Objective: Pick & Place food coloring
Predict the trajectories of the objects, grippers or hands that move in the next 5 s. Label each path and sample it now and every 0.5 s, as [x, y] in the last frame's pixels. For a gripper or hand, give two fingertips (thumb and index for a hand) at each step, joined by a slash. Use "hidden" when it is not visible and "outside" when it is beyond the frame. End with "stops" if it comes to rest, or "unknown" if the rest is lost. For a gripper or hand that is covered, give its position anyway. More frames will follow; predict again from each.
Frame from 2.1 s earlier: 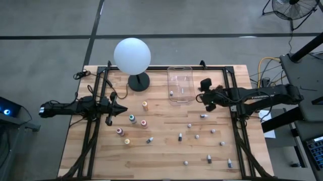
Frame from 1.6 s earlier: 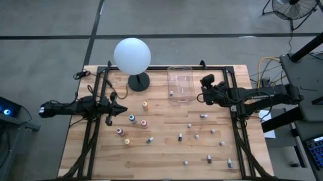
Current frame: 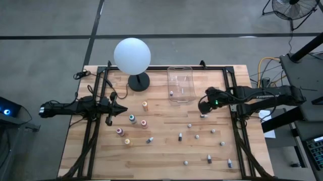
robot's right gripper: [199, 108]/[204, 105] [209, 114]/[212, 108] [208, 119]/[210, 114] [207, 119]/[209, 113] [206, 120]/[208, 114] [205, 119]/[207, 114] [205, 119]/[206, 114] [205, 118]/[206, 115] stops

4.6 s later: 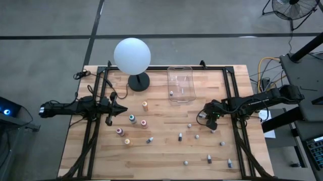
small white-capped food coloring bottle: [202, 116] [202, 116] [202, 116] [202, 116] [202, 116] [202, 116] [202, 115] [202, 116] [201, 115] [201, 108] [193, 99]
robot's right gripper: [206, 118]/[206, 118] [205, 120]/[205, 116] [202, 119]/[203, 113] [201, 119]/[202, 113] [202, 120]/[203, 114] [203, 119]/[203, 114] [203, 118]/[203, 115] [203, 118]/[203, 116] [202, 118]/[203, 116] [205, 110]/[205, 109] [194, 102]/[194, 102]

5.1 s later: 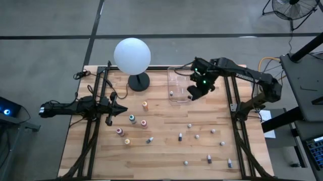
small white-capped food coloring bottle: [191, 98] [187, 94] [183, 88] [181, 87] [179, 89] [178, 90] [179, 91] [181, 92] [183, 93] [183, 94] [184, 96]
human hand: outside [203, 180]/[212, 179] [203, 180]/[216, 175] [199, 175]/[209, 168] [193, 173]/[200, 164] [190, 172]/[196, 163] [190, 171]/[197, 162] [191, 170]/[198, 162] [191, 171]/[197, 162] [189, 174]/[195, 165] [187, 176]/[193, 167]
robot's right gripper: [193, 101]/[194, 100] [188, 96]/[189, 96] [184, 88]/[185, 89] [180, 87]/[181, 87] [177, 88]/[178, 89] [177, 90]/[178, 91] [177, 91]/[178, 92] [181, 92]/[182, 92] [182, 93]/[183, 93] [182, 94]/[184, 95] [184, 97]/[185, 97]

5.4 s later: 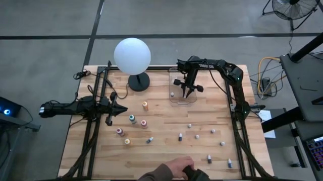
robot's right gripper: [183, 98]/[185, 98] [182, 98]/[185, 98] [180, 94]/[183, 95] [183, 83]/[185, 83] [202, 89]/[203, 87] [215, 105]/[217, 100] [219, 120]/[220, 113] [213, 127]/[217, 122] [214, 130]/[219, 125] [214, 133]/[218, 127] [212, 135]/[216, 129]

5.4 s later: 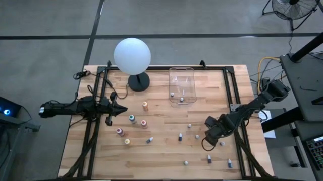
robot's right gripper: [212, 134]/[216, 129] [212, 134]/[215, 129] [212, 133]/[214, 129] [212, 134]/[215, 129] [212, 133]/[214, 130] [213, 132]/[213, 131] [213, 128]/[213, 127] [208, 118]/[208, 116] [198, 105]/[198, 103] [189, 90]/[190, 89] [188, 83]/[188, 82]

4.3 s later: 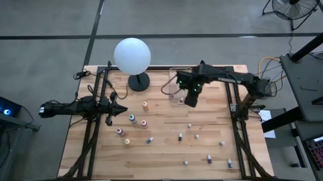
human hand: outside outside [182, 179]/[188, 173] [179, 179]/[186, 174] [176, 180]/[182, 177] [176, 180]/[181, 178] [179, 180]/[185, 178] [181, 180]/[187, 179] [182, 180]/[188, 179] [182, 180]/[189, 179] outside
robot's right gripper: [192, 96]/[192, 94] [189, 86]/[189, 85] [188, 82]/[188, 80] [185, 78]/[185, 77] [179, 84]/[179, 82] [181, 87]/[182, 86] [185, 89]/[185, 88] [186, 89]/[186, 88] [186, 89]/[186, 88] [185, 88]/[186, 84] [189, 89]/[190, 84]

